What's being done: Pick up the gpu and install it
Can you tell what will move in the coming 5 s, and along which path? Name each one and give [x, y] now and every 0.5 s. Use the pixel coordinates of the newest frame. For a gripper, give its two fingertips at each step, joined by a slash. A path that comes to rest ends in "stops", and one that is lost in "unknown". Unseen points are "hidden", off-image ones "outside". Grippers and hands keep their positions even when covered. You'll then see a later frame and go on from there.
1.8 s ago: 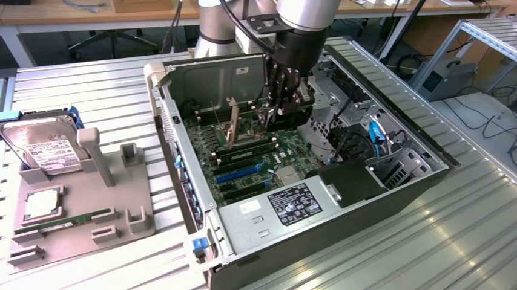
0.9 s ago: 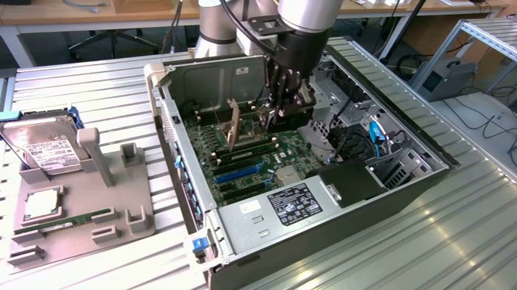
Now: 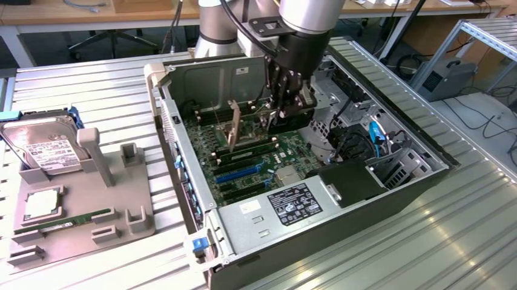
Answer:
graphics card with metal bracket: [272, 121] [273, 121] [273, 122] [274, 123] [275, 124] [275, 125] [276, 126] [277, 127] [275, 131] [272, 133] [270, 135]
gripper: [275, 115]/[279, 121] [275, 115]/[279, 122] [275, 116]/[280, 123] [276, 117]/[280, 123] [277, 118]/[281, 124] [277, 118]/[281, 125] [278, 119]/[282, 126] [278, 120]/[283, 127] [276, 124]/[280, 131] [273, 128]/[276, 135] [272, 129]/[275, 136]

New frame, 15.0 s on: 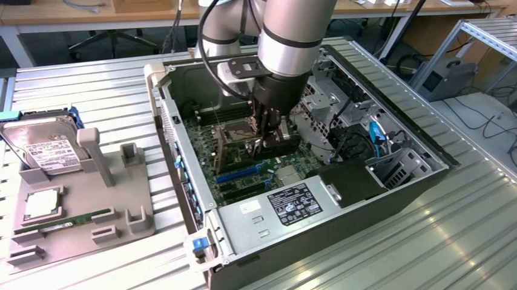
graphics card with metal bracket: [258, 147] [258, 148] [257, 148] [257, 149] [256, 150] [255, 150] [254, 151] [253, 151] [252, 152] stops
gripper: [260, 142]/[264, 149] [260, 143]/[263, 150] [260, 143]/[263, 150] [259, 144]/[262, 151] [258, 145]/[261, 152] [256, 147]/[259, 154] [254, 147]/[257, 154] [254, 148]/[258, 155] [253, 147]/[257, 154] [251, 147]/[254, 154] [249, 148]/[252, 155]

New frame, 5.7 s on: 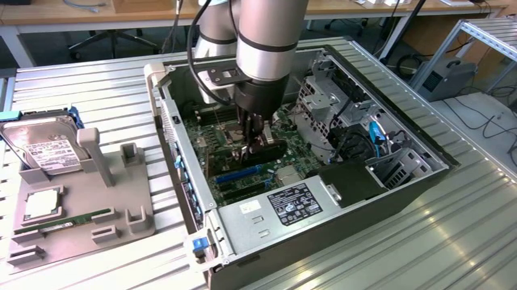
graphics card with metal bracket: [246, 153] [244, 154] [242, 155] [240, 155] [239, 156] [239, 157] stops
gripper: [246, 149]/[250, 156] [243, 150]/[247, 156] [242, 151]/[246, 157] [240, 152]/[243, 158] [239, 153]/[242, 159] [238, 153]/[241, 160] stops

